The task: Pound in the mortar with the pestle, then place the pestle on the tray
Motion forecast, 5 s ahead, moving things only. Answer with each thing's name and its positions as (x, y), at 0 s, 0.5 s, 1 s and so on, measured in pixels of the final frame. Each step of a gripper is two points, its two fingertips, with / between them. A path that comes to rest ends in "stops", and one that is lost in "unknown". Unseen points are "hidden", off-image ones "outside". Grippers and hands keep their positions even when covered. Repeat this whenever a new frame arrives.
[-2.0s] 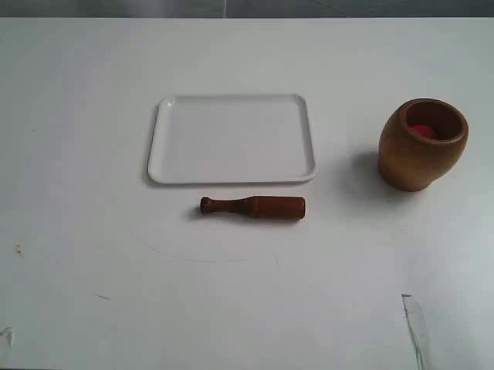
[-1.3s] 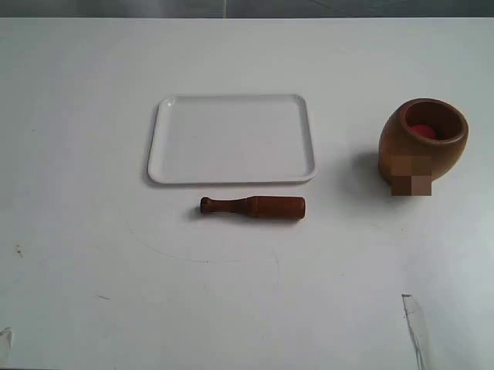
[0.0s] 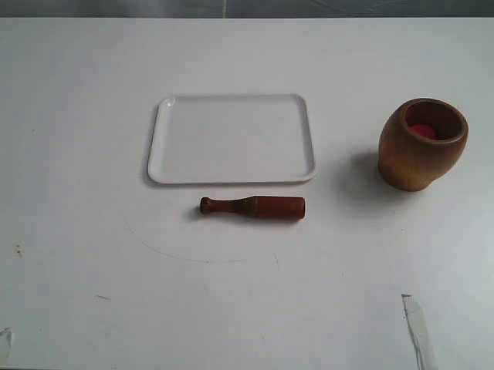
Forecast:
brown wooden pestle: (253, 207) (253, 207) (253, 207) (253, 207) (253, 207) (253, 207) (253, 212) (256, 177) (318, 57) (469, 54) (478, 52)
robot's right gripper: outside outside (286, 84)/(286, 84) (223, 194)/(223, 194) (209, 226)/(213, 192) (217, 230)/(219, 196) (220, 225)/(221, 211) (230, 200)/(231, 186) (271, 26)/(283, 9) outside outside

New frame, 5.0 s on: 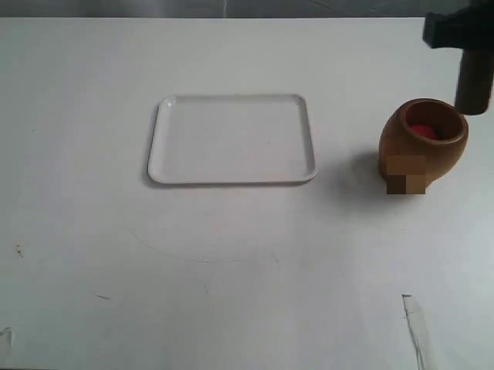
brown wooden pestle: (478, 52) (386, 165) (313, 254) hidden hidden hidden (461, 68) (456, 74) (454, 63) (451, 67) (445, 88)
robot's right gripper: outside (293, 93)/(307, 86) (293, 188)/(305, 183) outside outside outside (463, 20)/(485, 18) (435, 61)/(454, 59) outside (427, 60)/(446, 58) outside

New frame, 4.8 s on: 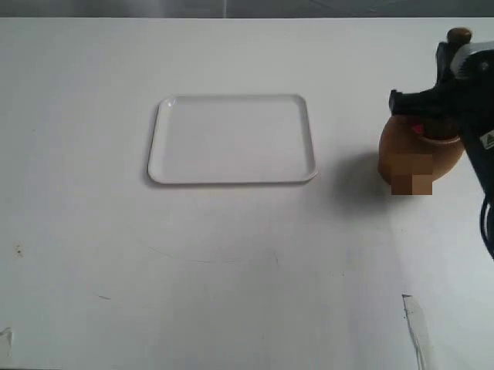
brown wooden pestle: (445, 88) hidden (431, 100) hidden (431, 99) (441, 48) (379, 21) (282, 72) (247, 122) (248, 137) (250, 139)
robot's right gripper: (443, 50)/(462, 47) outside (431, 63)/(450, 61) outside (457, 6)/(479, 3) (449, 28)/(469, 26) outside (231, 41)/(244, 35) (219, 105)/(230, 99) (231, 124)/(241, 119) (219, 87)/(240, 78)

